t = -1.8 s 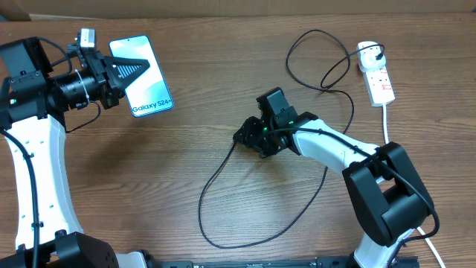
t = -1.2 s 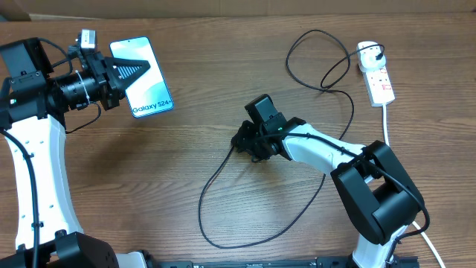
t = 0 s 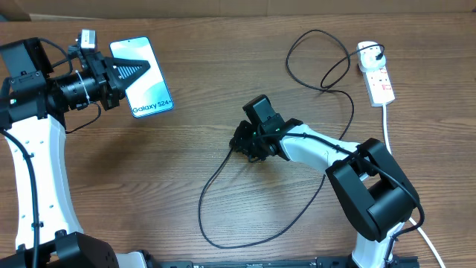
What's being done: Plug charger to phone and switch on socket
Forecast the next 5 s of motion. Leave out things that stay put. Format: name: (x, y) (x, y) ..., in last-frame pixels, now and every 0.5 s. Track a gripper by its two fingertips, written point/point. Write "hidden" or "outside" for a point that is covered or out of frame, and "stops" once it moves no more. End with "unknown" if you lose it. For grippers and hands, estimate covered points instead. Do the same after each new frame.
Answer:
Galaxy S24+ phone: (142, 77) (142, 77) (142, 77) (142, 77) (142, 77) (141, 74) (146, 75) (148, 75) (152, 76) (158, 79) (163, 80)
robot's left gripper: (147, 67)/(147, 67) (147, 67)/(147, 67) (147, 68)/(147, 68) (147, 68)/(147, 68) (147, 68)/(147, 68) (146, 65)/(146, 65) (152, 65)/(152, 65) (154, 66)/(154, 65) (158, 67)/(158, 67) (162, 70)/(162, 70) (171, 71)/(171, 71)
robot's right gripper: (233, 144)/(237, 146) (232, 144)/(236, 146) (237, 143)/(239, 145) (237, 145)/(238, 145) (223, 143)/(223, 143) (210, 152)/(210, 152) (194, 160)/(194, 160) (189, 157)/(189, 157) (185, 149)/(185, 149) (184, 146)/(184, 146) (186, 141)/(186, 141)

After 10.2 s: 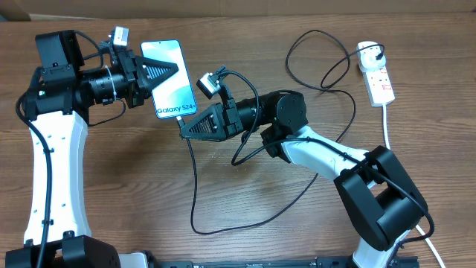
Galaxy S24+ phone: (169, 79) (169, 79) (169, 79) (168, 78) (168, 78) (170, 79) (173, 80) (173, 81) (165, 78) (161, 86) (185, 93)
robot's left gripper: (176, 70)/(176, 70) (176, 70)/(176, 70) (176, 70)/(176, 69) (176, 70)/(176, 69) (176, 69)/(176, 69) (177, 70)/(177, 70) (179, 72)/(179, 72) (181, 71)/(181, 70) (171, 70)/(171, 70) (160, 78)/(160, 78) (189, 91)/(189, 91)
robot's right gripper: (183, 131)/(183, 131) (183, 131)/(183, 131) (183, 130)/(183, 130) (182, 130)/(182, 130) (181, 129)/(181, 129) (180, 128)/(180, 128) (180, 124)/(179, 126) (181, 116)/(177, 124) (190, 111)/(194, 125) (202, 114)/(204, 124) (209, 115)/(219, 129)

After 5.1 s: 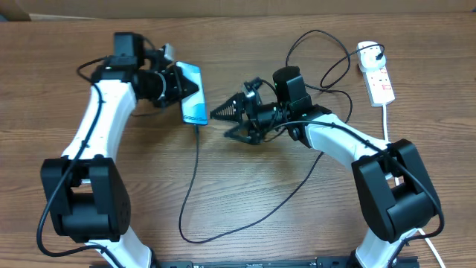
Galaxy S24+ phone: (191, 94) (202, 95) (213, 96) (222, 99) (223, 101) (223, 103) (222, 106) (224, 106) (216, 103) stops
robot's left gripper: (195, 88)/(195, 88) (196, 82)/(196, 82) (220, 88)/(220, 87) (225, 95)/(225, 95) (226, 98)/(226, 98) (225, 98)/(226, 97) (223, 102)/(224, 102) (222, 103)/(226, 101) (211, 100)/(219, 95) (203, 101)/(218, 93) (180, 94)/(197, 86)
robot's right gripper: (213, 117)/(226, 133) (259, 122)/(283, 137) (278, 127)/(310, 138) (263, 135)/(295, 140) stops

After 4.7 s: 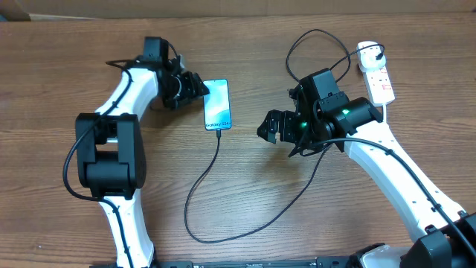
robot's left gripper: (192, 100)/(207, 92) (166, 76)/(193, 66) (131, 53)/(172, 41) (114, 70)/(164, 60) (119, 144)/(168, 135) (125, 147)/(172, 136) (135, 140)/(179, 129) (145, 138)/(188, 128) (132, 136)/(178, 121) (115, 187)/(159, 163) (123, 179)/(166, 155)
robot's right gripper: (260, 134)/(293, 139) (265, 138)/(298, 144) (302, 129)/(336, 140) (330, 128)/(363, 146) (330, 130)/(363, 148) (332, 127)/(366, 145) (351, 90)/(387, 109) (353, 94)/(390, 113) (354, 93)/(390, 112) (358, 95)/(388, 116) (356, 99)/(386, 120)

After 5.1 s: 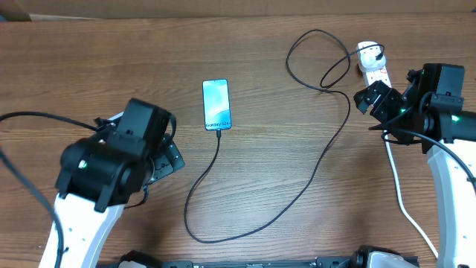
robot's left gripper: (125, 179)/(167, 156) (134, 197)/(177, 177) (132, 201)/(172, 177) stops
robot's right gripper: (356, 99)/(386, 120) (356, 100)/(386, 121) (359, 94)/(389, 115) (360, 94)/(391, 115) (366, 85)/(397, 107) (391, 62)/(423, 86) (410, 28)/(441, 52) (414, 30)/(445, 53) (407, 48)/(437, 69) (397, 61)/(426, 80) (394, 68)/(422, 87)

